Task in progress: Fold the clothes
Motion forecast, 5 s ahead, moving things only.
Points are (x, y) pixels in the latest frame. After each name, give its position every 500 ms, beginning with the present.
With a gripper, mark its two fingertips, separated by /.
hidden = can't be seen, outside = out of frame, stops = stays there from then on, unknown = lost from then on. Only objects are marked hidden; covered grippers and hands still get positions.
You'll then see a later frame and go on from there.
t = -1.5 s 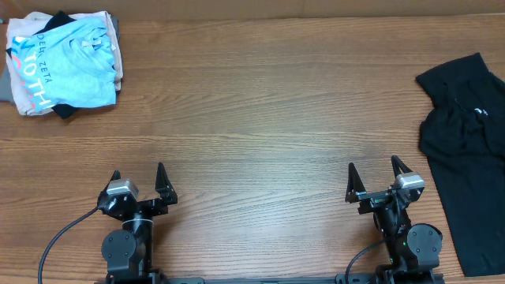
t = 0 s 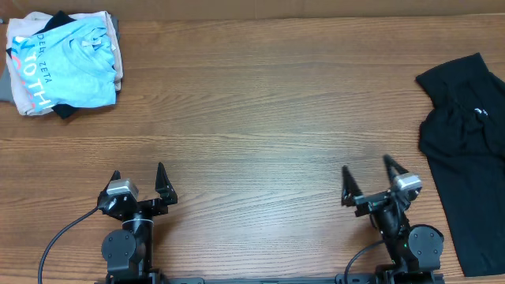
black polo shirt: (480, 162) (480, 162) (480, 162) (480, 162) (480, 162) (479, 161) (477, 159) (404, 139) (323, 127) (293, 130) (281, 131)
robot's right gripper: (340, 171)/(377, 157) (324, 196)/(351, 164) (345, 146)/(384, 124) (413, 85)/(461, 92) (425, 108)/(467, 118) (419, 121)/(453, 129) (431, 130)/(432, 130) (350, 71)/(351, 71) (215, 122)/(219, 120) (262, 91)/(298, 88) (327, 112)/(367, 124)

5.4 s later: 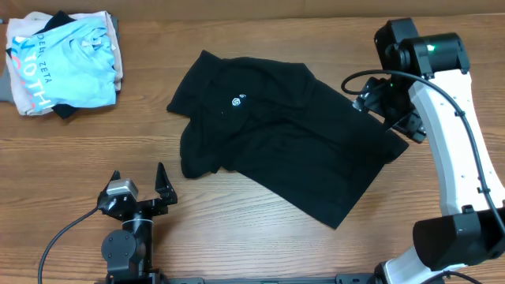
robot's left gripper: (120, 172)/(160, 164) (113, 173)/(155, 164) (134, 164)/(175, 165) (149, 151)/(191, 164) (165, 146)/(197, 144) (170, 152)/(201, 148) stops
robot's right gripper: (368, 116)/(409, 136) (356, 141)/(395, 158) (347, 162)/(384, 178) (338, 167)/(373, 183) (332, 180)/(361, 195) (321, 190)/(344, 202) (322, 194)/(345, 206) (323, 193)/(342, 203) (322, 191)/(342, 202) (325, 187)/(342, 196) (332, 193)/(343, 199)

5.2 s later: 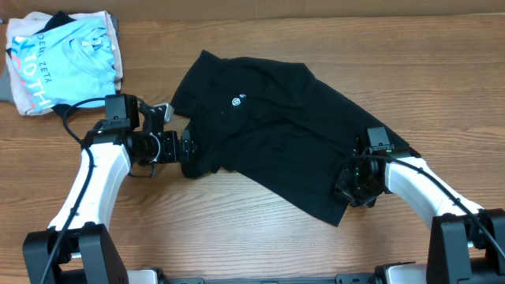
black polo shirt: (282, 131) (283, 132) (279, 129) (293, 133) (305, 136) stops
robot's left gripper: (169, 152)/(200, 147) (168, 151)/(199, 147) (166, 155)/(197, 149) (166, 157)/(197, 148) (183, 160)/(213, 150) (219, 182)/(248, 177) (233, 157)/(255, 151) (249, 173)/(249, 173) (214, 142)/(219, 141) (232, 142)/(237, 142) (193, 151)/(224, 149)
robot's right gripper: (334, 193)/(341, 197) (339, 199)/(340, 200) (344, 181)/(344, 181) (409, 150)/(410, 150) (420, 149)/(421, 150) (419, 150)/(421, 151) (418, 150)/(420, 152) (417, 151)/(420, 152) (417, 150)/(419, 152) (416, 147)/(419, 149) (412, 144)/(416, 146)

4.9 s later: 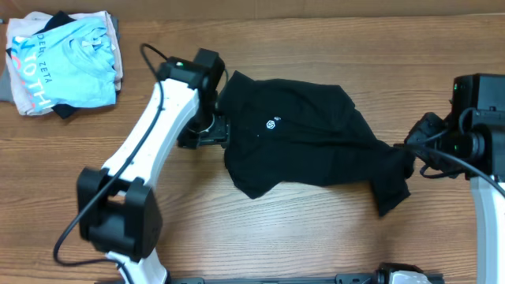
black polo shirt: (305, 138) (305, 140) (305, 140) (265, 144) (244, 146) (240, 147) (240, 147) (249, 141) (290, 118) stops
robot's left gripper: (195, 149)/(224, 147) (208, 168)/(242, 168) (226, 169)/(229, 169) (188, 146)/(189, 146) (147, 150)/(147, 150) (146, 151)/(148, 150) (145, 152)/(149, 149) (144, 151)/(150, 149) (144, 151)/(150, 148) (146, 155)/(163, 147) (179, 162)/(196, 156)
robot's right gripper: (414, 145)/(417, 147) (407, 142)/(414, 147) (405, 148)/(413, 154) (390, 158)/(415, 175) (348, 172)/(368, 186) (329, 175)/(348, 189) (332, 168)/(344, 176) (347, 143)/(347, 143) (381, 49)/(412, 71) (377, 108)/(411, 130) (360, 144)/(390, 165)

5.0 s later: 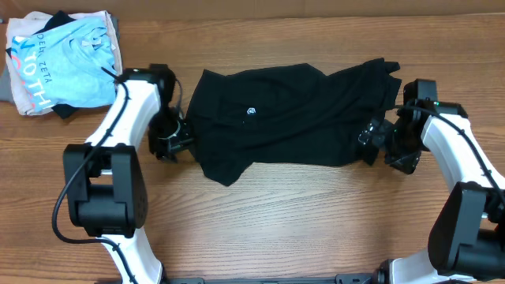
black polo shirt: (290, 119) (290, 119) (290, 119) (290, 119) (290, 119) (290, 119) (290, 120) (287, 121) (283, 130) stops
robot's left gripper: (179, 162)/(196, 156) (199, 165)/(218, 159) (200, 165)/(219, 159) (200, 164)/(220, 159) (200, 162)/(220, 157) (200, 162)/(221, 156) (209, 162)/(210, 162) (189, 155)/(189, 154) (179, 157)/(182, 156) (179, 165)/(185, 163) (178, 165)/(186, 162)
robot's right gripper: (360, 144)/(390, 165) (358, 155)/(380, 169) (362, 155)/(377, 165) (366, 160)/(379, 168) (363, 162)/(378, 171) (363, 155)/(374, 163) (370, 162)/(370, 162) (391, 149)/(392, 149) (382, 144)/(412, 160) (358, 140)/(386, 155) (347, 142)/(370, 150)

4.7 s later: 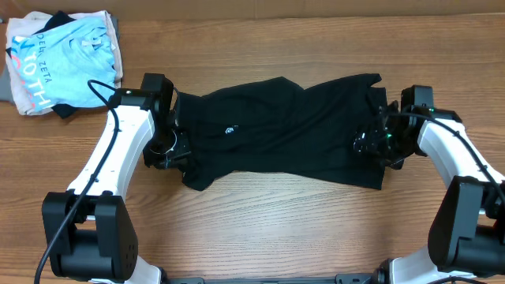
robot's left gripper: (178, 165)/(185, 163) (178, 165)/(186, 162) (178, 164)/(187, 161) (177, 164)/(187, 161) (163, 170)/(167, 168) (157, 175)/(171, 169) (167, 190)/(189, 181) (169, 183)/(191, 174) stops
robot's right gripper: (348, 147)/(373, 158) (348, 139)/(370, 147) (340, 149)/(355, 153) (352, 167)/(352, 167) (364, 191)/(365, 191) (348, 180)/(383, 198) (349, 175)/(383, 192) (349, 184)/(377, 198) (353, 193)/(370, 202) (358, 199)/(364, 203) (364, 193)/(364, 193)

